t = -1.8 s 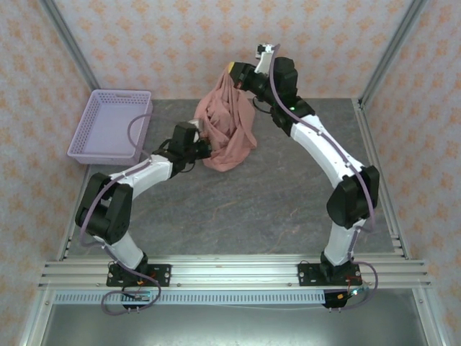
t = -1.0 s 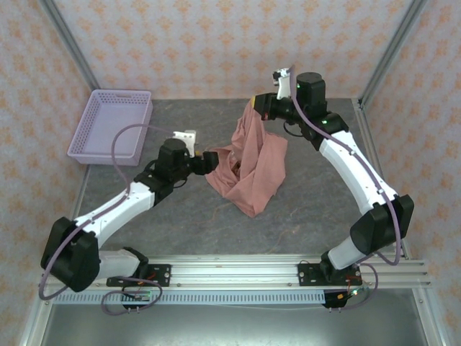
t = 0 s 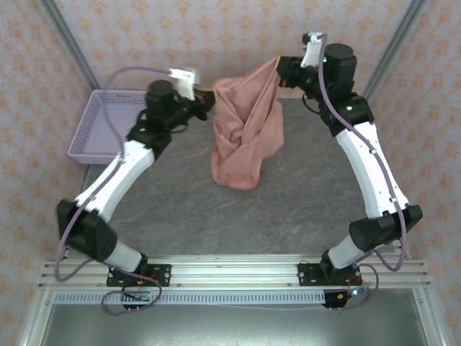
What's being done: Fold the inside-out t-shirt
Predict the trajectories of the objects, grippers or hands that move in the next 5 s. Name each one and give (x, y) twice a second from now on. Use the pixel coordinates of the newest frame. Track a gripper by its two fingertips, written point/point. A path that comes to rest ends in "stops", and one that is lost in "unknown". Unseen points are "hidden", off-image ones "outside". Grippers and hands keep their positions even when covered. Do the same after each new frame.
pink t-shirt: (246, 124) (244, 155) (242, 180) (244, 181) (241, 178) (231, 170) (230, 181) (228, 184) (228, 184) (224, 184) (226, 171)
robot's left gripper: (216, 92)/(216, 92) (235, 134)/(235, 134) (260, 198)/(265, 206) (237, 183)/(251, 192) (230, 188)/(230, 188) (183, 147)/(183, 147) (208, 170)/(225, 177) (257, 167)/(264, 176) (257, 153)/(257, 153) (244, 146)/(244, 146) (239, 142)/(239, 142)
robot's right gripper: (278, 60)/(278, 60) (278, 105)/(278, 105) (290, 158)/(299, 159) (270, 193)/(286, 193) (283, 179)/(283, 179) (299, 128)/(299, 128) (275, 169)/(275, 169) (274, 169)/(274, 169) (283, 163)/(290, 162) (252, 181)/(264, 176) (250, 183)/(250, 183)

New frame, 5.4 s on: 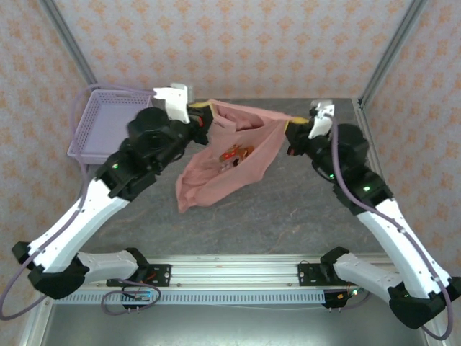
pink t-shirt: (230, 153) (244, 154) (279, 137) (328, 115) (292, 148) (256, 181) stops
robot's left gripper: (209, 104)/(209, 104) (200, 90)/(200, 90) (224, 82)/(224, 82) (266, 101)/(266, 101) (197, 159)/(197, 159) (183, 175)/(183, 175) (182, 175)/(182, 175) (166, 186)/(176, 184) (192, 188)/(209, 193) (218, 179)/(219, 180) (216, 168)/(216, 168)
robot's right gripper: (288, 120)/(288, 120) (279, 113)/(279, 113) (305, 105)/(305, 105) (351, 23)/(352, 23) (218, 119)/(225, 116) (233, 187)/(242, 178) (229, 199)/(229, 199) (225, 177)/(225, 177) (229, 171)/(229, 171) (236, 166)/(236, 166) (238, 179)/(247, 174)

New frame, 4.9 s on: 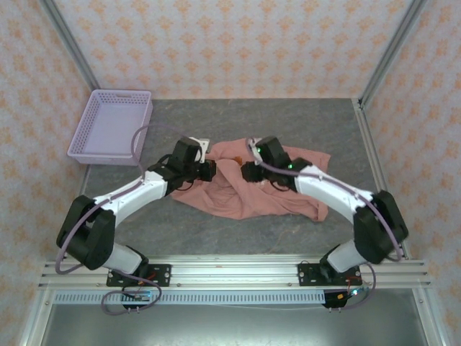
robot's left gripper: (215, 168)/(215, 168) (217, 174)/(217, 174) (197, 169)/(208, 169) (224, 188)/(232, 193) (231, 178)/(237, 181) (230, 180)/(237, 184) (234, 182)/(234, 182) (230, 178)/(230, 178) (208, 176)/(208, 177) (200, 182)/(212, 185) (211, 182)/(218, 185)
robot's right gripper: (245, 170)/(254, 167) (228, 188)/(237, 182) (239, 170)/(239, 170) (243, 171)/(243, 171) (246, 172)/(246, 172) (249, 170)/(249, 170) (252, 171)/(252, 171) (257, 165)/(257, 165) (247, 167)/(247, 167) (242, 174)/(242, 174) (242, 174)/(242, 174)

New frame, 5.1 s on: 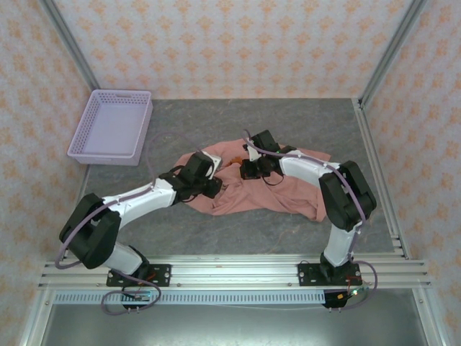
robot's left gripper: (213, 181)/(218, 184) (211, 176)/(211, 176) (206, 177)/(206, 177) (207, 179)/(207, 179) (205, 184)/(205, 184) (200, 186)/(200, 186) (203, 194)/(213, 197) (228, 185)/(239, 195) (237, 177)/(237, 177) (237, 179)/(237, 179) (209, 175)/(217, 172)
robot's right gripper: (242, 174)/(242, 174) (248, 167)/(248, 167) (251, 159)/(257, 158) (232, 181)/(238, 179) (225, 177)/(231, 175) (238, 160)/(238, 160) (251, 187)/(251, 187) (252, 191)/(252, 191) (269, 178)/(275, 177) (241, 199)/(251, 192) (237, 190)/(237, 190)

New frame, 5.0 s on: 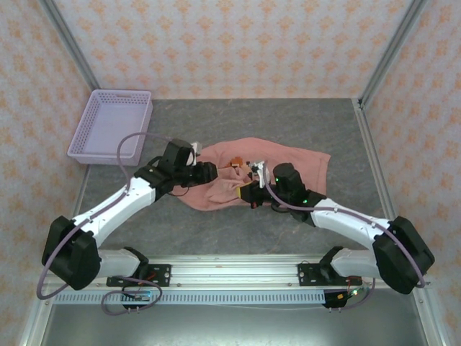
pink t-shirt: (254, 177) (254, 177) (254, 177) (254, 177) (253, 179) (250, 183) (249, 184) (248, 184) (246, 168) (249, 178) (252, 185)
robot's left gripper: (208, 175)/(217, 172) (216, 195)/(225, 197) (224, 189)/(231, 191) (229, 188)/(229, 188) (230, 197)/(230, 197) (234, 204)/(244, 211) (189, 144)/(208, 143) (209, 151)/(217, 151) (210, 125)/(210, 125) (207, 207)/(221, 215) (206, 190)/(223, 195)
robot's right gripper: (237, 190)/(237, 190) (231, 190)/(231, 190) (233, 192)/(233, 192) (234, 192)/(234, 192) (254, 183)/(260, 182) (272, 177)/(282, 176) (279, 146)/(293, 149) (268, 143)/(274, 143) (281, 119)/(281, 119) (281, 184)/(294, 183) (241, 190)/(251, 187)

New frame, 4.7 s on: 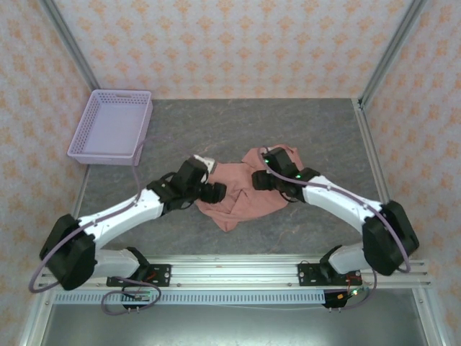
robot's left gripper: (205, 184)/(223, 190) (215, 193)/(221, 196) (229, 179)/(229, 179) (205, 182)/(217, 184) (220, 195)/(233, 204) (236, 190)/(236, 190) (238, 195)/(238, 195) (201, 185)/(207, 185) (214, 194)/(222, 197) (225, 188)/(236, 191) (228, 186)/(228, 186)
robot's right gripper: (257, 179)/(272, 176) (245, 188)/(248, 187) (249, 186)/(264, 181) (245, 185)/(245, 185) (241, 187)/(242, 187) (255, 190)/(267, 187) (248, 196)/(260, 194) (240, 187)/(240, 187) (235, 188)/(235, 188) (238, 187)/(238, 187) (257, 181)/(257, 181)

